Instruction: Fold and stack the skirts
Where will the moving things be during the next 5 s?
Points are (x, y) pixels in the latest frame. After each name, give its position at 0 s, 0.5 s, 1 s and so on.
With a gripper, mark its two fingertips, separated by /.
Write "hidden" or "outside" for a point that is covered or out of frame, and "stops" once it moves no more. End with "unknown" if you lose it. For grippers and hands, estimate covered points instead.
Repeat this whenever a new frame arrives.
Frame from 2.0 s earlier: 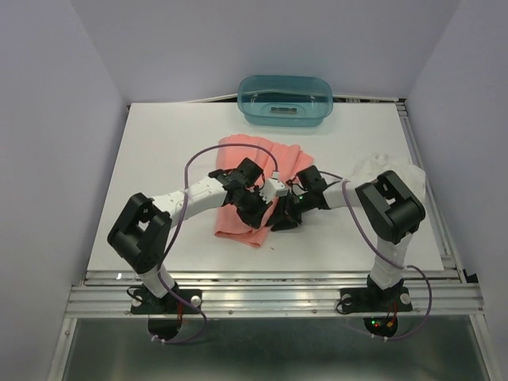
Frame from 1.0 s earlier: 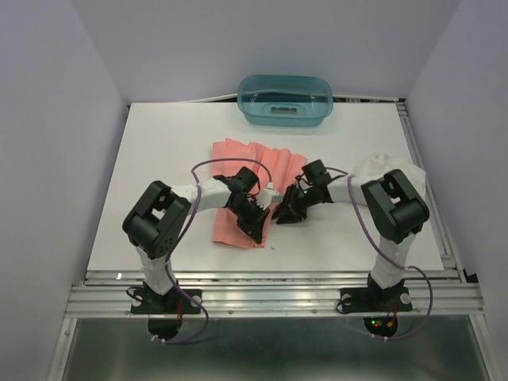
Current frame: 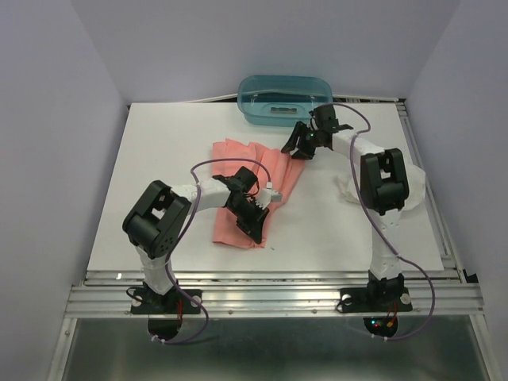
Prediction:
pink pleated skirt: (252, 188) (252, 188) (252, 188) (252, 187) (252, 186) (252, 184) (252, 184) (256, 181) (256, 180) (254, 176) (252, 171)
robot's left gripper: (260, 242)/(260, 242) (260, 242)/(260, 242) (260, 242)/(260, 242) (260, 240)/(260, 240) (250, 222)/(259, 238) (228, 175)/(240, 186) (236, 203)/(237, 204) (234, 174)/(250, 193) (232, 198)/(238, 223) (250, 215)/(250, 242) (255, 218)/(254, 243)
robot's right gripper: (281, 151)/(291, 156) (277, 152)/(280, 153) (290, 147)/(290, 147) (306, 155)/(306, 155) (299, 158)/(308, 161) (283, 138)/(296, 139) (265, 181)/(274, 181) (287, 168)/(301, 169) (286, 223)/(298, 236) (279, 224)/(280, 225) (275, 212)/(276, 213)

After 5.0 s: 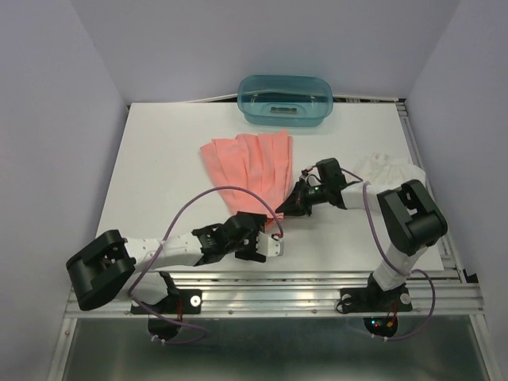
pink pleated skirt: (252, 171) (252, 171) (254, 175) (256, 187) (262, 207) (260, 223) (260, 225) (260, 222) (264, 217) (265, 212) (264, 212)
robot's left gripper: (255, 218)/(254, 243) (255, 218)/(258, 236) (250, 223)/(250, 223) (250, 237)/(250, 237) (253, 253)/(253, 253) (256, 237)/(256, 237) (257, 206)/(257, 206) (255, 199)/(255, 199) (258, 201)/(258, 201) (258, 183)/(262, 192) (256, 161)/(265, 170)
robot's right gripper: (275, 212)/(276, 213) (274, 211)/(275, 212) (276, 217)/(276, 217) (285, 194)/(294, 202) (272, 147)/(282, 145) (257, 200)/(259, 199) (259, 208)/(260, 207) (258, 207)/(259, 206) (255, 188)/(259, 189) (293, 147)/(300, 149) (294, 174)/(297, 175)

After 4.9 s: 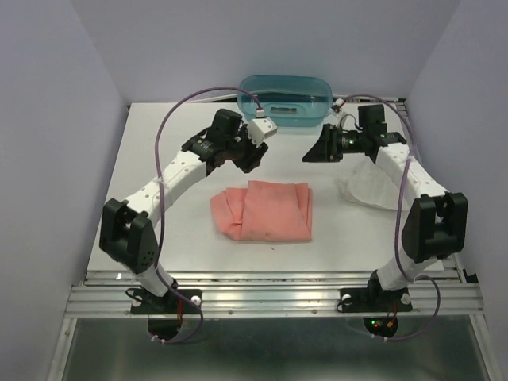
pink pleated skirt: (264, 212) (264, 212) (252, 183) (254, 183) (255, 183) (256, 182) (258, 180) (269, 175) (280, 163) (303, 143) (353, 132)
robot's left gripper: (253, 155)/(261, 165) (260, 205)/(266, 208) (241, 168)/(257, 175) (205, 184)/(225, 180) (209, 210)/(226, 199) (218, 200)/(233, 189) (230, 199)/(240, 193) (246, 187)/(246, 187) (256, 177)/(257, 177) (276, 155)/(278, 155) (321, 148)/(323, 148)
robot's right gripper: (301, 159)/(306, 160) (281, 208)/(285, 212) (276, 177)/(284, 180) (293, 186)/(311, 194) (285, 191)/(300, 202) (280, 183)/(292, 193) (283, 189)/(288, 192) (287, 182)/(289, 183) (304, 170)/(306, 170) (323, 145)/(325, 145) (373, 130)/(375, 131)

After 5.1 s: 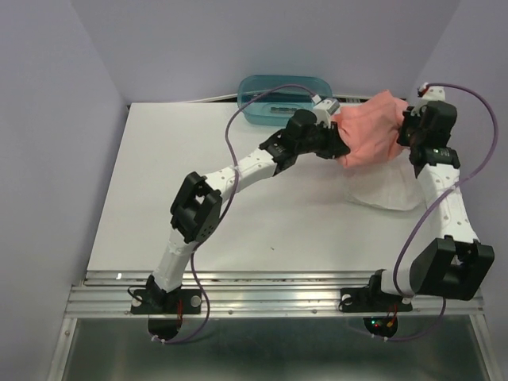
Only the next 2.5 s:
pink pleated skirt: (371, 131) (392, 171) (383, 182) stops
robot's left gripper: (347, 149)/(348, 149) (370, 184)/(372, 185) (350, 197)/(357, 199) (321, 161)/(340, 167) (217, 124)/(241, 133) (194, 182)/(217, 194)
robot's right gripper: (404, 128)/(407, 128) (419, 168)/(422, 168) (408, 187)/(416, 187) (425, 152)/(456, 154) (352, 132)/(376, 128) (321, 197)/(340, 192)

